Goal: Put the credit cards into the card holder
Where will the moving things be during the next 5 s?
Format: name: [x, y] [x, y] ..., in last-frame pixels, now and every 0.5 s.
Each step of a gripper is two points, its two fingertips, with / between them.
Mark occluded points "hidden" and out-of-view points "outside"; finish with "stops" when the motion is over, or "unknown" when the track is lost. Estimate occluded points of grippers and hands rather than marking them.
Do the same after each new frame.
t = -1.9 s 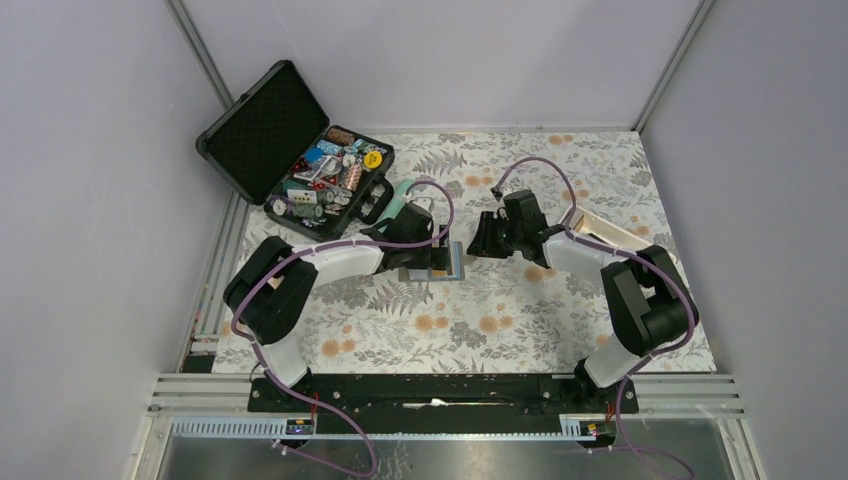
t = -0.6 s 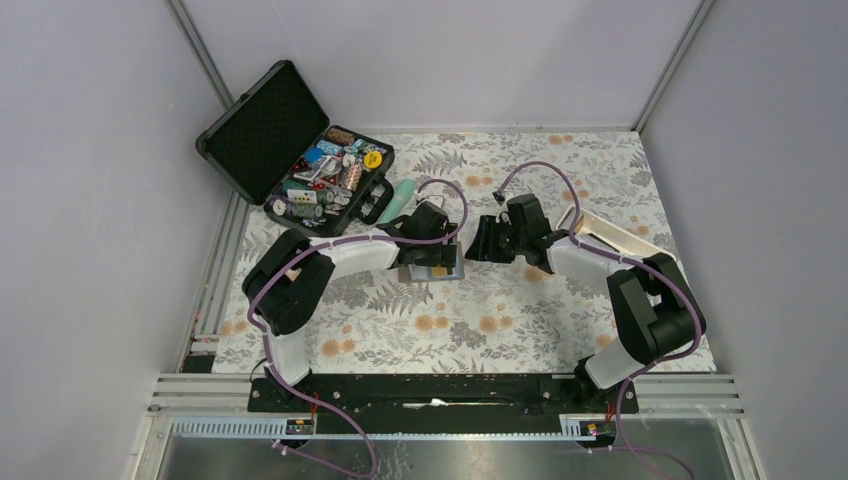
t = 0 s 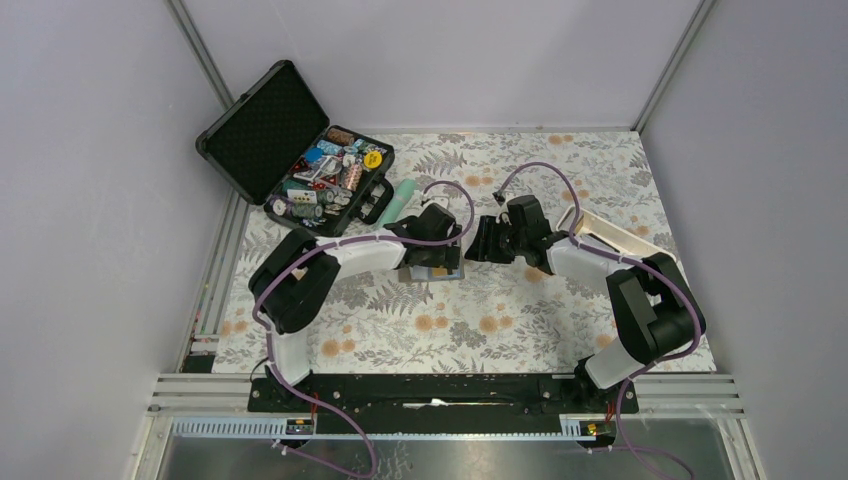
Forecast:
robot's left gripper: [424, 259]/[453, 262] [425, 260]/[447, 262] [430, 260]/[444, 259] [433, 261]/[446, 260] [434, 261]/[446, 260] [430, 262]/[451, 259] [418, 270]/[443, 268] [415, 272]/[433, 270] stops
robot's right gripper: [466, 255]/[479, 255] [471, 256]/[484, 257] [459, 260]/[466, 259] [455, 266]/[459, 266] [452, 261]/[458, 261] [452, 261]/[457, 261] [451, 260]/[457, 260] [447, 260]/[456, 260] [439, 264]/[447, 264] [450, 251]/[465, 251] [469, 251]/[491, 251]

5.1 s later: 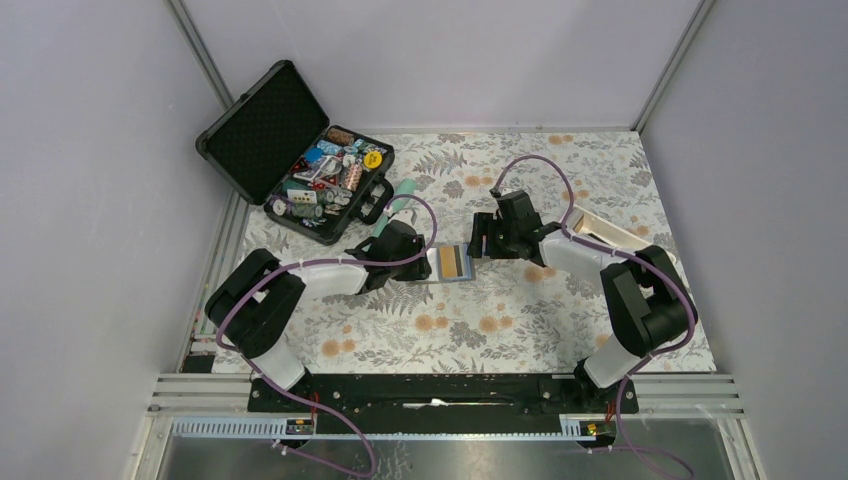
robot's left gripper: [417, 271]/[430, 270] [417, 271]/[430, 270] [417, 271]/[429, 270] [417, 271]/[430, 270] [411, 272]/[436, 271] [428, 264]/[451, 260] [434, 265]/[451, 261] [428, 267]/[446, 263] [423, 267]/[441, 264] [423, 262]/[441, 259] [415, 264]/[439, 261]
robot's right gripper: [469, 251]/[491, 251] [474, 252]/[497, 252] [477, 254]/[499, 255] [482, 257]/[482, 257] [474, 248]/[474, 248] [467, 247]/[467, 247] [459, 249]/[459, 249] [460, 247]/[460, 247] [459, 247]/[459, 247] [461, 247]/[461, 247] [488, 257]/[491, 257]

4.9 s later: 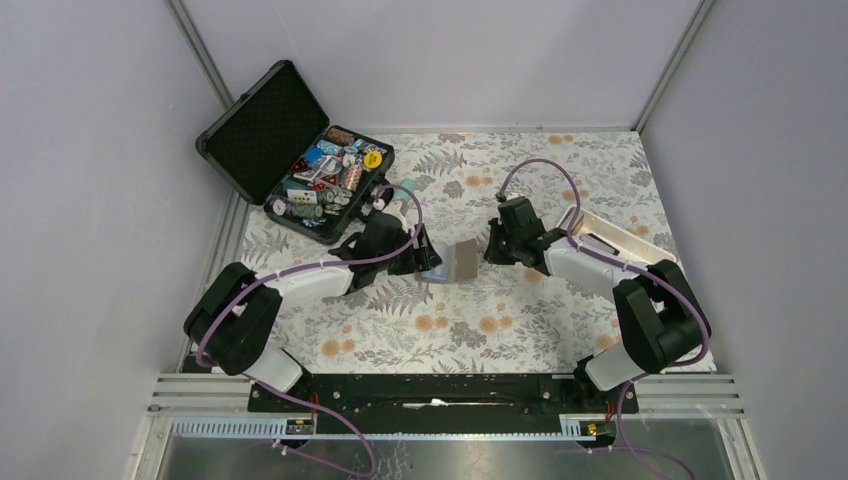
grey card holder with blue sleeves: [449, 263] [450, 262] [448, 261] [447, 263] [446, 267] [445, 270] [444, 266] [445, 251] [443, 246] [437, 246] [423, 255]
orange card with black stripe: hidden hidden hidden hidden hidden hidden [427, 270] [427, 255] [425, 250] [420, 249] hidden
robot's left gripper: [416, 263]/[440, 259] [404, 272]/[429, 265] [393, 266]/[416, 257] [385, 270]/[409, 260] [385, 270]/[409, 260] [387, 269]/[410, 259] [394, 272]/[418, 262] [400, 271]/[421, 260] [411, 256]/[419, 253] [418, 256]/[419, 256] [406, 257]/[408, 257]
robot's right gripper: [487, 255]/[487, 255] [483, 256]/[514, 256] [455, 238]/[487, 234] [430, 264]/[461, 259] [425, 266]/[456, 259] [433, 266]/[451, 262] [447, 272]/[447, 272] [448, 253]/[448, 253] [445, 240]/[445, 240] [444, 242]/[447, 242] [452, 240]/[474, 238]

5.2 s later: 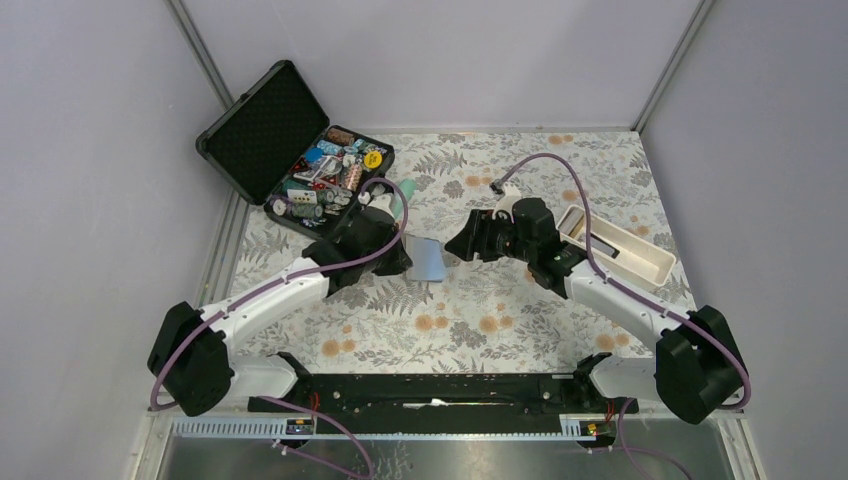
grey card holder with blue sleeves: [420, 259] [429, 262] [433, 262] [432, 262] [435, 266] [439, 270] stops
robot's left gripper: [408, 262]/[409, 261] [415, 268]/[416, 268] [419, 265]/[420, 265] [416, 266]/[417, 266] [412, 267]/[413, 266] [419, 273]/[419, 272] [413, 279]/[427, 274] [385, 277]/[415, 271] [350, 213]/[384, 207] [323, 223]/[361, 220] [323, 224]/[360, 221]
robot's right gripper: [446, 246]/[463, 243] [432, 266]/[453, 258] [426, 276]/[451, 266] [424, 268]/[451, 260] [458, 259]/[492, 254] [481, 242]/[515, 242] [513, 230]/[547, 235] [540, 219]/[573, 229] [566, 217]/[598, 233] [568, 215]/[598, 231] [560, 211]/[587, 226]

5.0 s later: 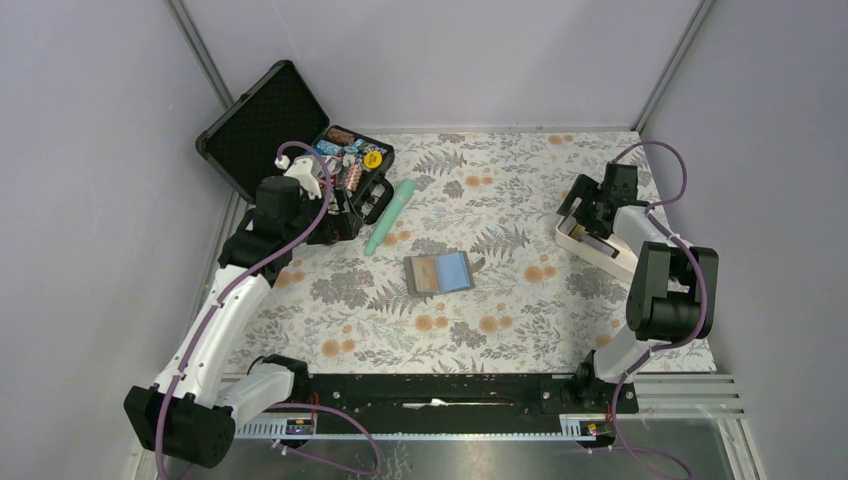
orange credit card: [576, 229] [575, 229] [574, 228] [572, 225] [570, 222] [577, 220] [576, 220] [529, 235] [487, 251] [475, 256] [464, 261]
robot's left gripper: [323, 224]/[360, 221] [322, 224]/[359, 220] [321, 224]/[359, 220] [322, 224]/[359, 220] [322, 224]/[360, 221] [325, 225]/[361, 221] [337, 227]/[370, 222] [353, 276]/[381, 264] [380, 281]/[406, 269] [396, 282]/[416, 271] [408, 278]/[419, 272]
robot's right gripper: [560, 211]/[586, 226] [560, 212]/[579, 223] [566, 213]/[575, 218] [570, 213]/[572, 215] [577, 212]/[577, 212] [586, 214]/[586, 214] [594, 208]/[594, 208] [529, 234]/[529, 234] [485, 244]/[485, 244] [472, 252]/[472, 252] [469, 254]/[469, 254]

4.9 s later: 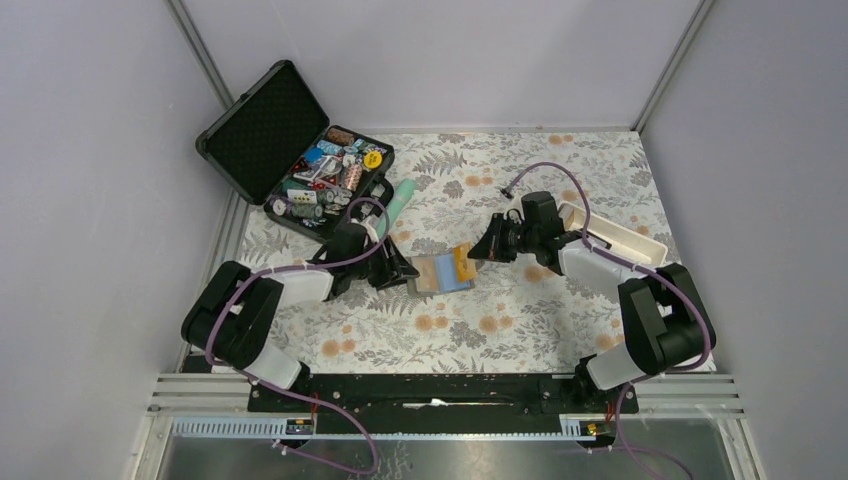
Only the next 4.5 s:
grey card holder with blue sleeves: [440, 273] [442, 273] [446, 272] [451, 266] [452, 256] stops
orange card with black stripe: [425, 274] [428, 274] [431, 273] [435, 267] [436, 257] [434, 254] stops
orange credit card: [464, 261] [465, 263] [465, 264] [465, 260] [465, 251] [464, 242] [461, 239] [460, 239] [455, 242] [452, 245]
robot's left gripper: [407, 279]/[418, 273] [414, 277]/[419, 274] [419, 277]/[420, 276] [426, 270]/[426, 270] [428, 259]/[428, 259] [423, 255]/[423, 255] stops
robot's right gripper: [469, 254]/[469, 254] [469, 256]/[469, 256] [469, 257]/[469, 257] [469, 249]/[469, 249] [471, 247]/[471, 247] [471, 235]/[471, 235] [470, 232]/[470, 232] [469, 231]/[469, 231] [464, 235]/[464, 235] [460, 239]/[460, 239]

